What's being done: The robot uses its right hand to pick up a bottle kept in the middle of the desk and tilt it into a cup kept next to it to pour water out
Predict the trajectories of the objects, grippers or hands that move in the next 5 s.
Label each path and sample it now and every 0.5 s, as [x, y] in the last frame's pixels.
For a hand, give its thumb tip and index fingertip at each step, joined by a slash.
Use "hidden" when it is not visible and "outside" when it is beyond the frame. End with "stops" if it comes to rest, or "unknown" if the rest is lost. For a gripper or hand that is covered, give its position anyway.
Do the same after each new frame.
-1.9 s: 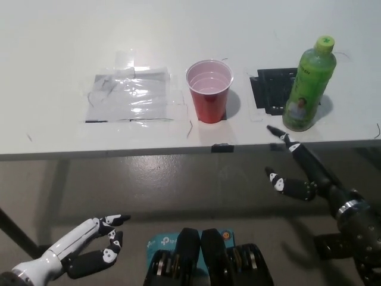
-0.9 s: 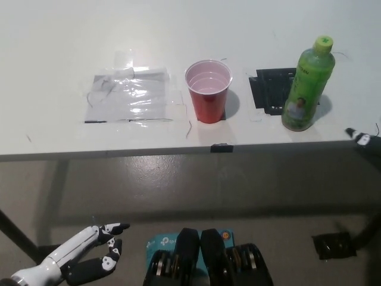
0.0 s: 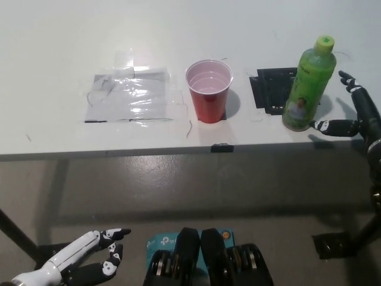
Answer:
green tea bottle: [309, 87] [302, 85] [301, 81] [284, 81] [278, 83] [287, 80] [289, 71] [263, 63] [257, 49] [248, 32] [243, 24]
left robot hand: [120, 244]/[131, 231] [121, 248]/[132, 234] [122, 250]/[133, 237] [124, 254]/[134, 241] [124, 255]/[135, 242] [125, 257]/[136, 244] [125, 257]/[136, 244] [126, 255]/[137, 241] stops
right robot hand: [310, 123]/[339, 71] [285, 120]/[314, 70] [283, 102]/[309, 56] [267, 93]/[286, 54] [263, 83]/[280, 69] [271, 82]/[289, 64] [283, 86]/[286, 55] [265, 80]/[261, 45] [270, 66]/[258, 30] [264, 45]/[245, 12] [260, 30]/[236, 4]

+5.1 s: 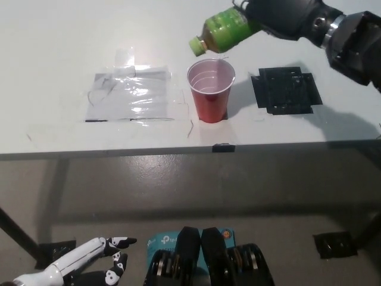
green tea bottle: [243, 23] [255, 25] [255, 36] [262, 42] [259, 62] [265, 72] [292, 74] [308, 70] [302, 56] [310, 55] [322, 66]
left robot hand: [125, 254]/[137, 240] [125, 253]/[137, 239] [124, 251]/[136, 238] [124, 257]/[136, 243] [125, 260]/[136, 247] [125, 263]/[137, 250] [128, 268]/[140, 255] [128, 271]/[140, 259] [128, 271]/[140, 259] [128, 269]/[140, 256] [128, 265]/[140, 252]
right robot hand: [260, 27]/[234, 4] [271, 27]/[247, 6] [270, 37]/[246, 20] [277, 51]/[257, 24] [269, 77]/[258, 46] [261, 86]/[265, 57] [280, 78]/[296, 61] [296, 67]/[316, 60] [288, 55]/[309, 47] [296, 53]/[316, 42] [307, 65]/[330, 55]

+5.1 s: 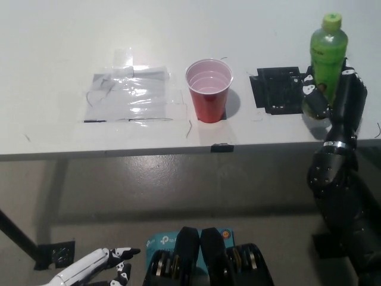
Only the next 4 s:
green tea bottle: [324, 68] [339, 67] [327, 82] [333, 80] [334, 78] [325, 78] [303, 90] stops
left robot hand: [129, 264]/[141, 251] [125, 261]/[136, 247] [125, 253]/[136, 240] [125, 253]/[136, 238] [123, 256]/[134, 242] [121, 258]/[131, 244] [117, 258]/[127, 243] stops
right robot hand: [310, 67]/[333, 57] [324, 62]/[351, 57] [311, 93]/[351, 54] [318, 88]/[355, 52] [317, 92]/[359, 56] [303, 105]/[354, 58] [296, 120]/[351, 72] [297, 154]/[346, 100] [281, 190]/[299, 144]

